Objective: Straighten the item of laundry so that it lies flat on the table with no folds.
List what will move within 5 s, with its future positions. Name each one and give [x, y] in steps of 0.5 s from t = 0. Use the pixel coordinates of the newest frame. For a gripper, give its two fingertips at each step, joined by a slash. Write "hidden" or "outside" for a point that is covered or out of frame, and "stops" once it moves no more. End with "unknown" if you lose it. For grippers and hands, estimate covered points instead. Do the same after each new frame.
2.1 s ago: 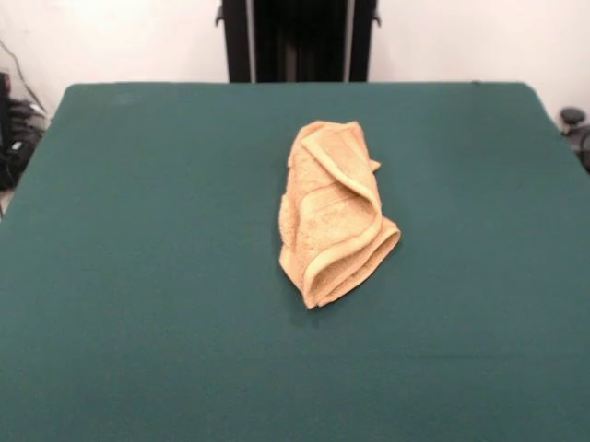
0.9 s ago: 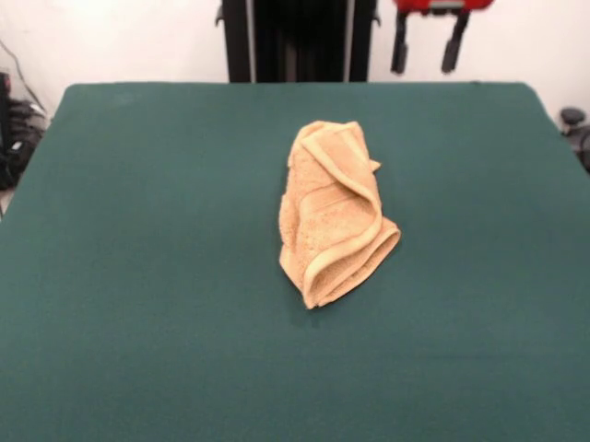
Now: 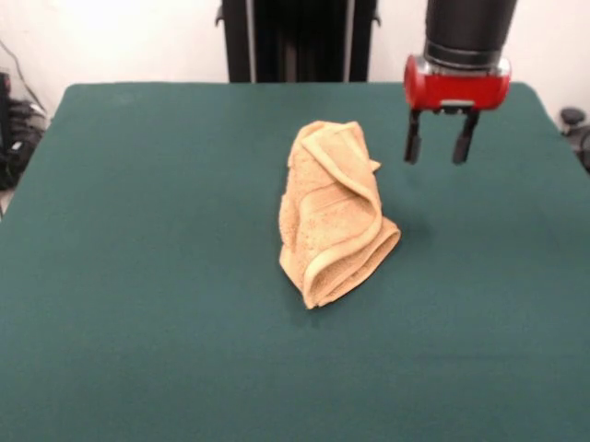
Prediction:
red and black robot gripper: [410, 163]/[458, 163] [381, 180]/[430, 183] [436, 180]/[485, 183] [504, 172]/[556, 177] [483, 163]/[535, 170] [381, 157]/[430, 165] [314, 143]/[361, 150] [305, 139]/[352, 144] [327, 143]/[376, 146] [332, 148]/[379, 150] [334, 154]/[379, 155]

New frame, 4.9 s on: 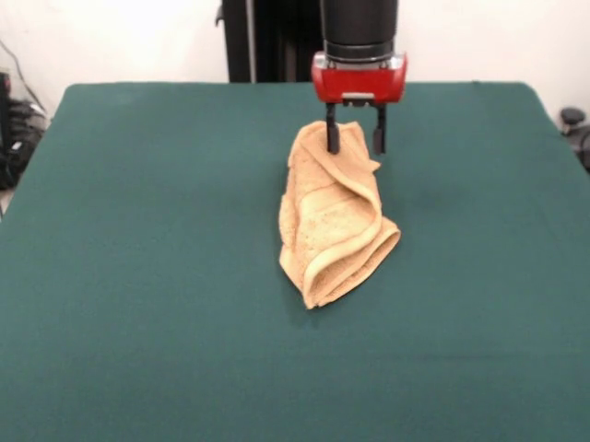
orange towel: [335, 214] [333, 214] [327, 208] [319, 207] stops
red and black robot gripper: [334, 153]/[379, 154] [335, 158]/[378, 159] [311, 160]/[352, 164] [291, 161]/[332, 165] [282, 161]/[323, 164] [277, 156]/[320, 159] [265, 136]/[310, 136] [259, 117]/[306, 118] [265, 119]/[311, 119] [286, 129]/[328, 128] [305, 135]/[345, 134]

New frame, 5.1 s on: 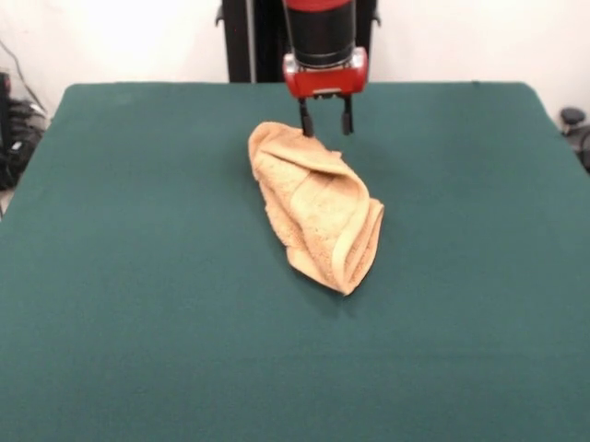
red and black robot gripper: [309, 136]/[348, 134] [303, 137]/[341, 136] [287, 137]/[324, 136] [270, 130]/[310, 131] [249, 127]/[289, 127] [254, 126]/[296, 126] [264, 127]/[305, 127] [283, 134]/[323, 136] [287, 136]/[327, 141] [279, 136]/[319, 140] [273, 134]/[304, 137]

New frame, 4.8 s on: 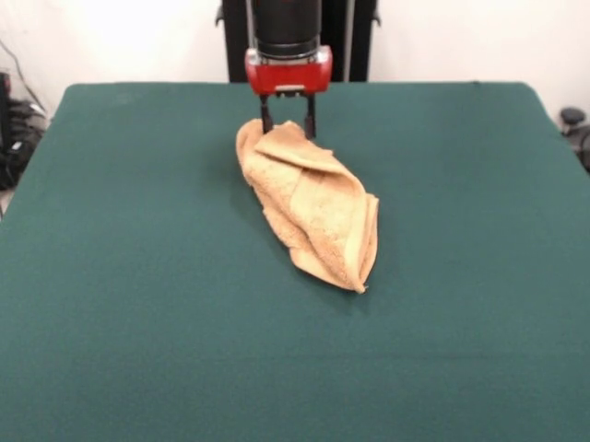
orange towel: [312, 201] [313, 200] [313, 200] [312, 197] [308, 192] [310, 187] [323, 179] [341, 172] [362, 167] [388, 153] [400, 138]
red and black robot gripper: [269, 135]/[310, 138] [280, 132]/[293, 134] [279, 131]/[292, 134] [276, 125]/[289, 128] [276, 104]/[289, 106] [291, 86]/[305, 89] [325, 69]/[339, 73] [364, 52]/[378, 56] [402, 32]/[416, 37] [435, 7]/[448, 12] outside

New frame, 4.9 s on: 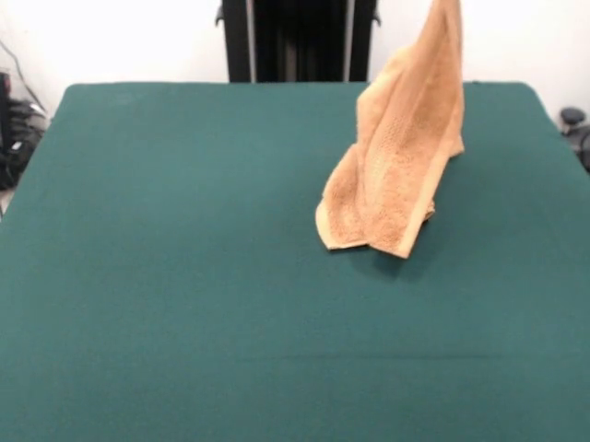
orange towel: [398, 141] [406, 131] [395, 103] [378, 85] [360, 70] [359, 63] [359, 60] [350, 68] [337, 102] [326, 127] [316, 144]

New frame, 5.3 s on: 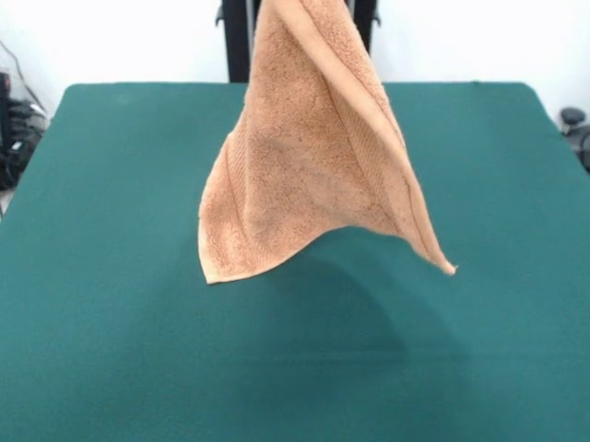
orange towel: [310, 149] [307, 151] [284, 145] [302, 148] [295, 192] [293, 206] [290, 223] [283, 243] [277, 247] [278, 250] [284, 255]
red and black robot gripper: outside outside outside outside outside outside outside [303, 71]/[324, 80] [298, 87]/[319, 96] [303, 90]/[323, 99] [318, 90]/[338, 99]

